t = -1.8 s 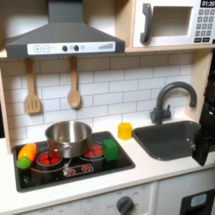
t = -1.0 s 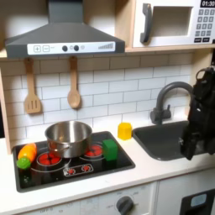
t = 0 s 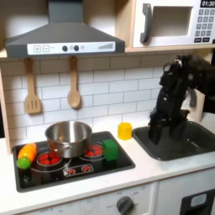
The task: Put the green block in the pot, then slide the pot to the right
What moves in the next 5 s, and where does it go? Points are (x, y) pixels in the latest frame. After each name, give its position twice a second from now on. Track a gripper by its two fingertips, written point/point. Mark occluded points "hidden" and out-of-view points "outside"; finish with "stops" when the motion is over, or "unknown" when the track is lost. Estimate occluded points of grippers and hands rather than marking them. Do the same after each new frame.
gripper: (154, 142)/(171, 138) (137, 136)/(154, 133) (123, 132)/(139, 129) (113, 132)/(128, 129) (105, 135)/(121, 132) (102, 137)/(117, 135) (101, 141)/(117, 138) (101, 147)/(116, 144) (100, 153)/(115, 150) (97, 155)/(113, 152) (99, 158)/(115, 154)

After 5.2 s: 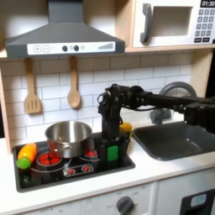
green block: (111, 150) (112, 150) (113, 148) (114, 140) (108, 125) (95, 115) (82, 115) (76, 116) (72, 129) (69, 141) (72, 141)
gripper: (101, 160)/(117, 157) (105, 160)/(115, 158) (107, 160)/(115, 157) (109, 147)/(118, 145) (103, 131)/(112, 129) (87, 123)/(96, 121) (73, 123)/(81, 121) (68, 125)/(77, 122) (62, 127)/(79, 123) (64, 138)/(81, 134) (68, 145)/(84, 140)

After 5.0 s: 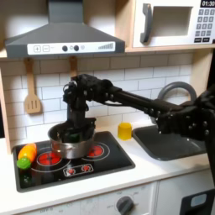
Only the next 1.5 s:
green block: (72, 141) (78, 143) (84, 143) (90, 144)
silver pot: (72, 140) (79, 142) (86, 143) (92, 144)
gripper: (68, 145)/(84, 140) (77, 143)/(94, 139) (84, 142)/(100, 138) (90, 142)/(106, 138)

